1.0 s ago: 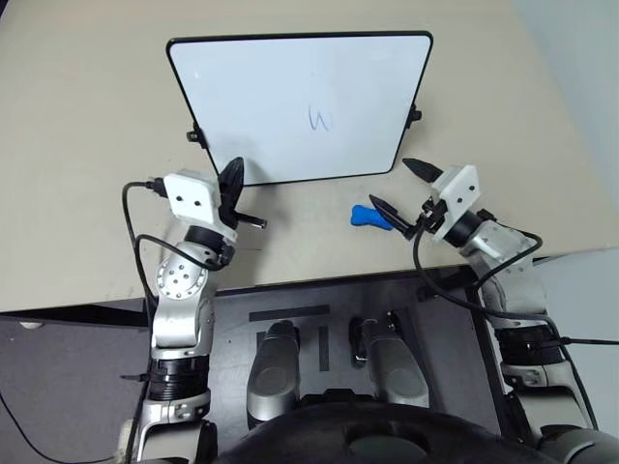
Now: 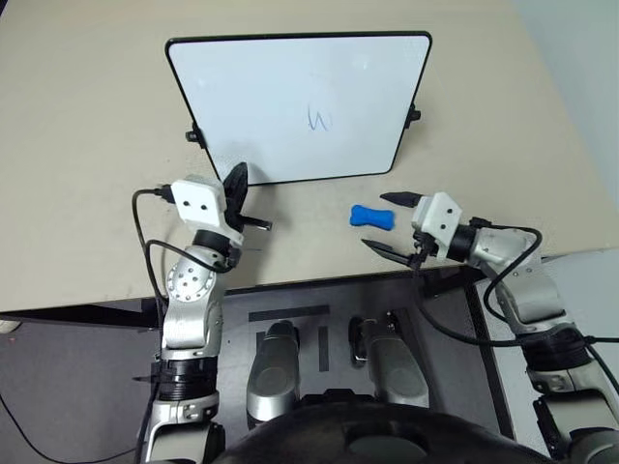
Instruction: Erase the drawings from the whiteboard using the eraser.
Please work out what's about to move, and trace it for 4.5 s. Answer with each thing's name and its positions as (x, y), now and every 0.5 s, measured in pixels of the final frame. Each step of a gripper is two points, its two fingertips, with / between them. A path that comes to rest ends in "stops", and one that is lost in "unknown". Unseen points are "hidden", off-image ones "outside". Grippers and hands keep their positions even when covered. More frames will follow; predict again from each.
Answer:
blue bone-shaped eraser: (372, 218) (373, 217) (371, 213) (362, 194) (334, 128) (323, 111) (313, 145) (308, 104) (320, 139) (359, 226)
right gripper: (380, 196)/(362, 240) (371, 212)/(358, 252) (369, 211)/(362, 230) (364, 194)/(359, 200) (331, 132)/(328, 137) (321, 116)/(318, 122) (311, 149)/(309, 154) (306, 110)/(303, 116) (319, 144)/(315, 149) (362, 218)/(359, 233)

